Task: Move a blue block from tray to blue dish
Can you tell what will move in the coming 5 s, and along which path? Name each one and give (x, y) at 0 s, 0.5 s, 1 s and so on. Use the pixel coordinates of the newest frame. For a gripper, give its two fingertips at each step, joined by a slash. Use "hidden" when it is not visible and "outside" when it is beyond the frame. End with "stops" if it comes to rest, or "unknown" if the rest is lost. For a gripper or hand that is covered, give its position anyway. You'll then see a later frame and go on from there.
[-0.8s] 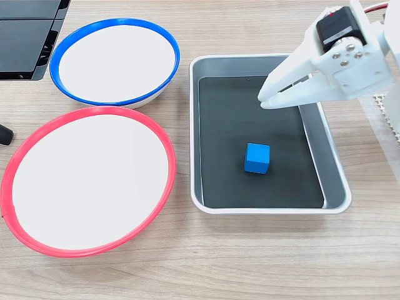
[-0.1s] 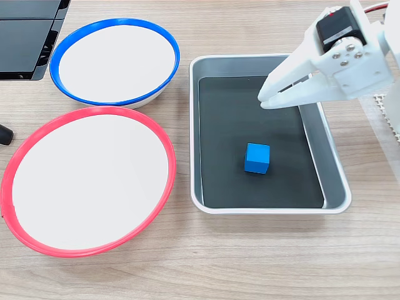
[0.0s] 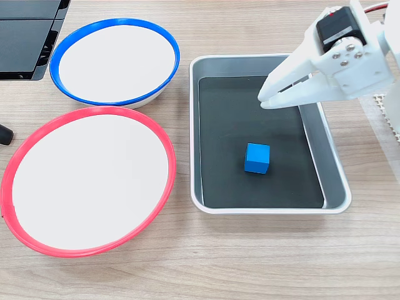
blue block: (257, 158) (257, 158) (257, 158) (257, 158) (260, 148) (213, 123) (166, 98) (119, 73) stops
white robot gripper: (259, 99)/(262, 106) (257, 78)/(260, 81) (251, 116)/(256, 112) (252, 181)/(259, 146) (254, 159)/(259, 141) (171, 115)/(194, 104) (87, 72)/(129, 67) (4, 29)/(64, 31) (134, 60)/(161, 65) (241, 89)/(244, 97) (256, 96)/(258, 104)

